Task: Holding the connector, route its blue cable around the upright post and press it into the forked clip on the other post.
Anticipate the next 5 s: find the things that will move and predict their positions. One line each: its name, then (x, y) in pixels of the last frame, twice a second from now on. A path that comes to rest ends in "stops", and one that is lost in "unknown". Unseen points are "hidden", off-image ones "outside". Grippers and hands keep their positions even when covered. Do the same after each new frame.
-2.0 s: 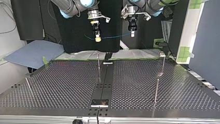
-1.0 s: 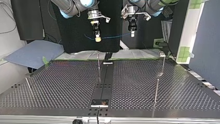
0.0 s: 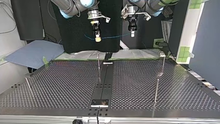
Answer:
blue cable with connector: (115, 37) (115, 37) (115, 37) (115, 37) (115, 37) (115, 37) (115, 37) (115, 37) (117, 37) (119, 39) (123, 45)
robot's right gripper: (98, 39) (98, 39) (98, 39) (98, 39) (98, 39) (98, 39) (98, 40) (98, 40) (97, 42) (97, 46) (100, 51)

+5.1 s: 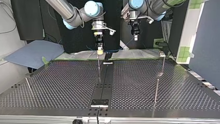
blue cable with connector: (123, 46) (127, 53) (132, 63) (138, 68) (144, 75) (147, 82) (148, 86) (146, 88) (145, 86) (144, 84) (144, 83)
robot's left gripper: (136, 40) (145, 49) (150, 58) (162, 67) (180, 79) (187, 93) (190, 98) (177, 96) (169, 91) (164, 89) (164, 88)
robot's right gripper: (101, 52) (101, 59) (102, 64) (105, 69) (109, 75) (109, 79) (110, 80) (110, 79) (110, 76) (113, 69) (110, 63)

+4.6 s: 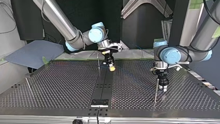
blue cable with connector: (144, 83) (143, 83) (142, 81) (141, 81) (140, 80) (139, 79) stops
robot's right gripper: (112, 67) (108, 62) (104, 53) (104, 48) (100, 41) (96, 38) (92, 40) (89, 42) (86, 43) (85, 43) (85, 41)

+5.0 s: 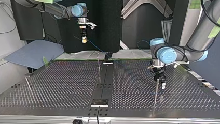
robot's left gripper: (161, 86) (159, 85) (158, 85) (158, 81) (156, 78) (154, 75) (152, 69) (153, 66) (141, 64) (146, 63) (153, 58)

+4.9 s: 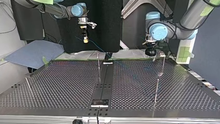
robot's left gripper: (151, 59) (160, 62) (174, 70) (177, 78) (173, 81) (166, 78) (165, 78) (156, 77) (141, 79) (126, 75) (125, 76)

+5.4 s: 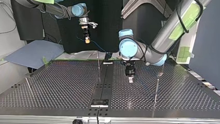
robot's left gripper: (131, 79) (140, 81) (143, 84) (142, 82) (139, 78) (134, 73) (129, 68) (125, 65) (120, 60) (116, 57) (111, 54)

